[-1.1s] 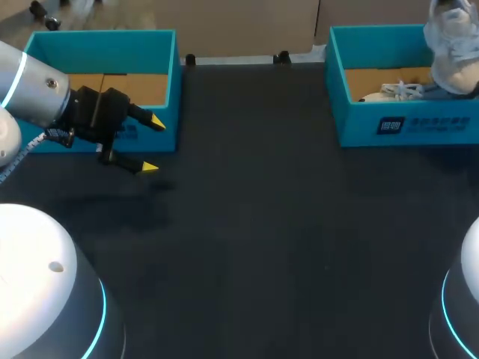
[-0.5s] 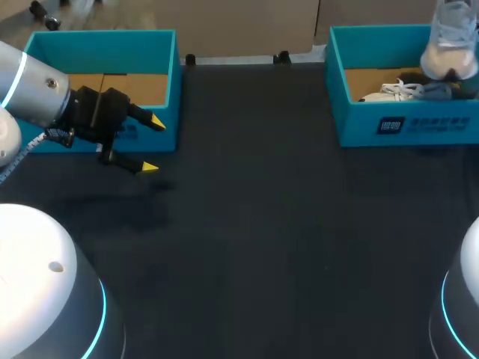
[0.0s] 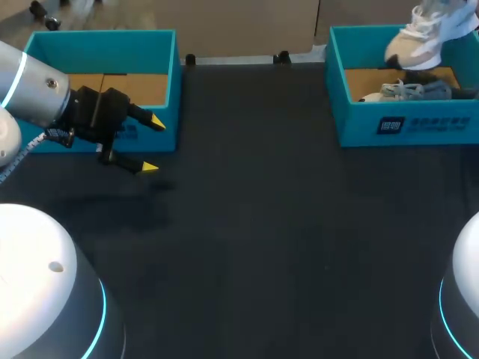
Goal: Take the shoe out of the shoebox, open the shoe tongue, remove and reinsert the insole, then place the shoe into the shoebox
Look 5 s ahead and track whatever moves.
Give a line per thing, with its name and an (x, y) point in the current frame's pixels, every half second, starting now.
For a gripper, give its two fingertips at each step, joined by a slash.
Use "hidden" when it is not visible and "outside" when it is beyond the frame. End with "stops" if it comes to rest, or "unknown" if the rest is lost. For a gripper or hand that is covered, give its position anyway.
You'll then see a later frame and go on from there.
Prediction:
white lace-up sneaker: (436, 30) (425, 25) (421, 19) (417, 22) (414, 25) (411, 35) (410, 47) (409, 53) (409, 58) (408, 64) (408, 66)
robot's right gripper: outside outside outside outside (474, 15)/(478, 14) (470, 29)/(475, 27) (467, 44)/(472, 43) (466, 47)/(471, 46) (466, 53)/(470, 52) (464, 59)/(469, 58) (463, 66)/(467, 65)

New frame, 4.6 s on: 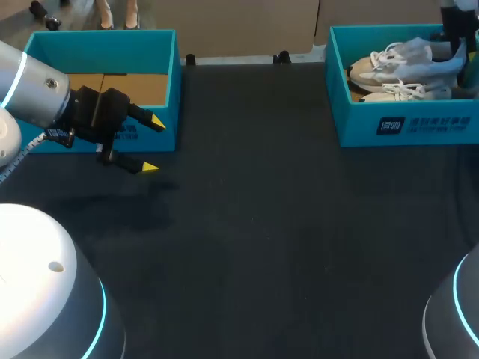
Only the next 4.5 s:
robot's left gripper: (162, 132)/(156, 168) (162, 132)/(156, 168) (162, 132)/(156, 168) (162, 132)/(156, 168) (162, 132)/(156, 168) (162, 132)/(156, 168) (162, 132)/(156, 168) (157, 107)/(166, 140) (139, 90)/(163, 114) (121, 90)/(156, 103)
robot's right gripper: (464, 61)/(469, 60) (463, 67)/(467, 66) (462, 70)/(469, 69) (460, 69)/(472, 67) (457, 64)/(473, 61) (454, 56)/(473, 52) (446, 53)/(470, 49) (435, 53)/(473, 48) (435, 53)/(475, 48) (429, 65)/(468, 59)

